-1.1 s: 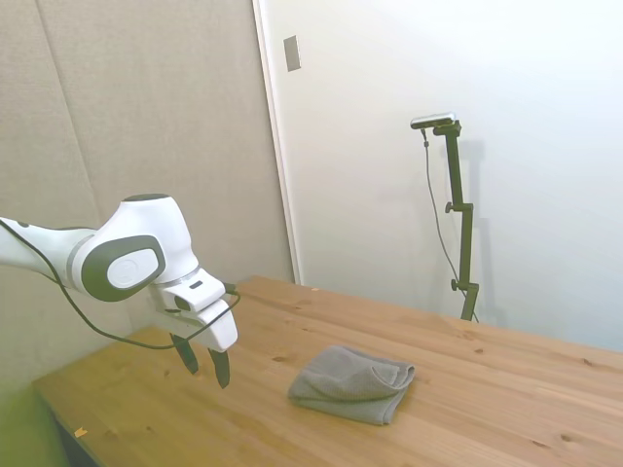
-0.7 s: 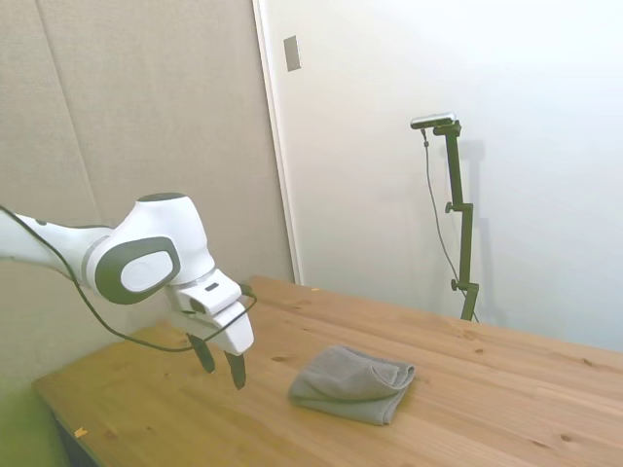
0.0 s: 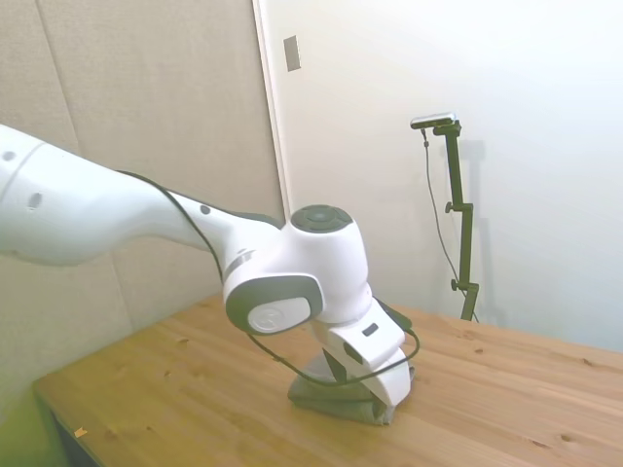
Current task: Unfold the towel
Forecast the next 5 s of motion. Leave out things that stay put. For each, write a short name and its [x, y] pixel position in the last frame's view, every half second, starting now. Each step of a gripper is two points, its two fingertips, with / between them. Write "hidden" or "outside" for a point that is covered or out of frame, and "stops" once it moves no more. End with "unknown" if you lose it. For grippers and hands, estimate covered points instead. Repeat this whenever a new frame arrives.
gray towel: [351, 383] [351, 383] [351, 383] [351, 383] [351, 383] [351, 383] [350, 383] [349, 379] [343, 370] [337, 365] [325, 357]
gripper: [380, 414]/[347, 382] [393, 398]/[358, 368] [392, 389]/[357, 361] [388, 392]/[354, 364] [382, 389]/[360, 371] [377, 384]/[365, 374] [369, 374]/[369, 374] [351, 344]/[351, 343] [314, 314]/[314, 314] [293, 299]/[293, 299] [279, 287]/[279, 287]

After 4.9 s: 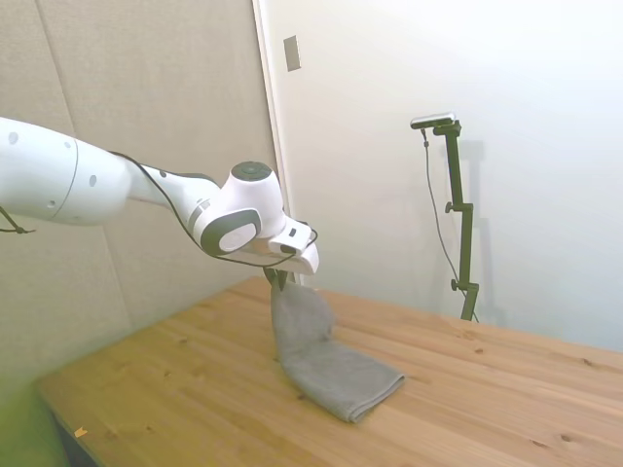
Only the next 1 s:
gray towel: [328, 358] [314, 355] [309, 361]
gripper: [281, 287]/[281, 287] [262, 291]/[262, 291] [260, 298]/[247, 295]

